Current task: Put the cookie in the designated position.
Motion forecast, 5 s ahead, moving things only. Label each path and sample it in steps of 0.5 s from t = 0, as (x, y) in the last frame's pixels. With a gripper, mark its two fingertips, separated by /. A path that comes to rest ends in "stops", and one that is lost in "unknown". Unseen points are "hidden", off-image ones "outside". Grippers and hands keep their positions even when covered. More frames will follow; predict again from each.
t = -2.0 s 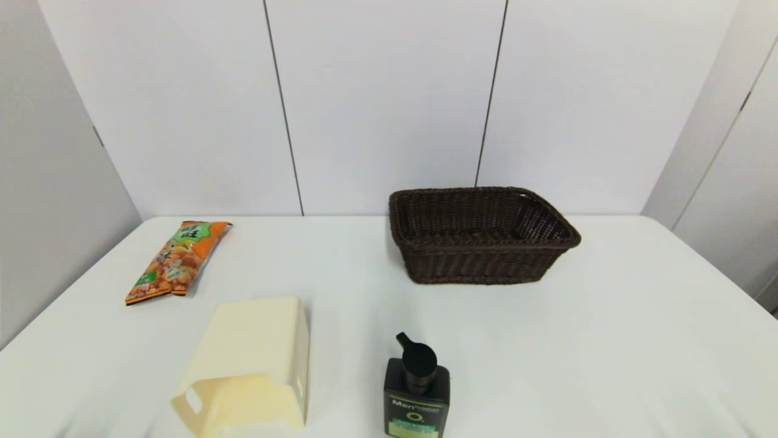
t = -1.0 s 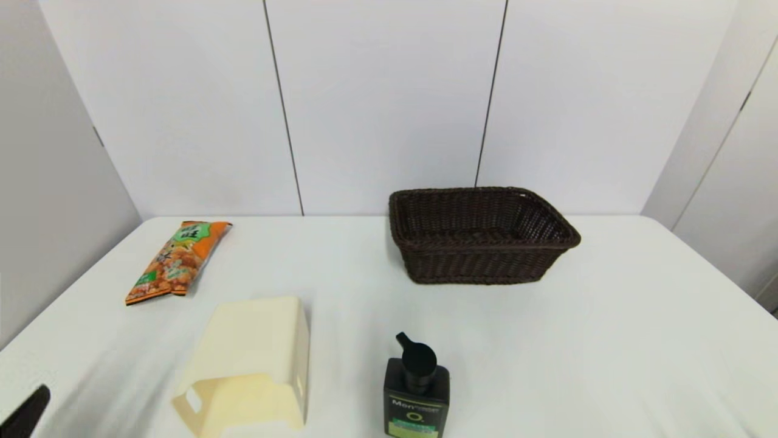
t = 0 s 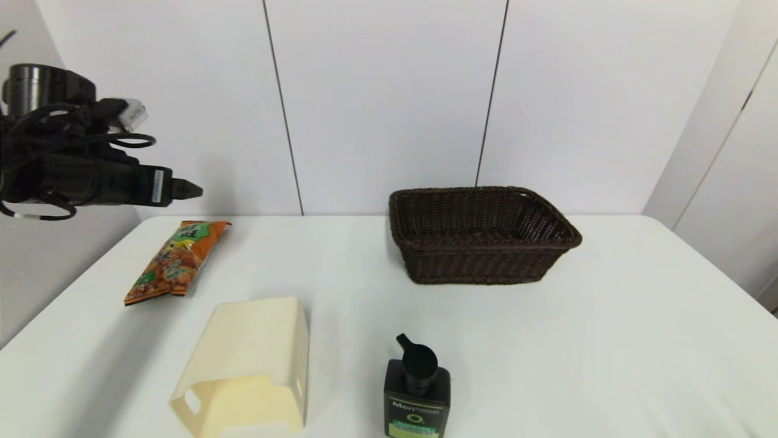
orange snack bag: (180, 260) (180, 260) (180, 260) (180, 259) (186, 255) (197, 209) (243, 143) (311, 113) (397, 133) (468, 180) (504, 225)
robot's left gripper: (134, 187)/(196, 195) (143, 240)/(197, 244) (161, 250)/(209, 252) (180, 261)/(204, 262) (196, 260)/(209, 259) (207, 215)/(216, 214) (244, 140)/(252, 141) (321, 115)/(328, 118) (405, 142)/(412, 147) (474, 193)/(483, 200) (488, 245)/(495, 256)

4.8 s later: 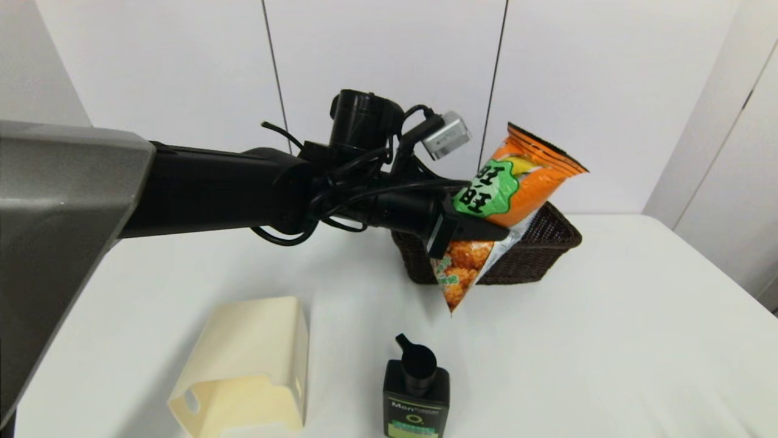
orange snack bag: (501, 209) (510, 248) (518, 286) (524, 311) stops
robot's left gripper: (492, 223)/(499, 232) (481, 263)/(488, 274) (474, 265)/(494, 297) (447, 274)/(474, 317) (397, 265)/(429, 313) (332, 266)/(374, 313) (241, 238)/(289, 279) (139, 241)/(204, 280) (15, 273)/(106, 309) outside outside/(16, 435)

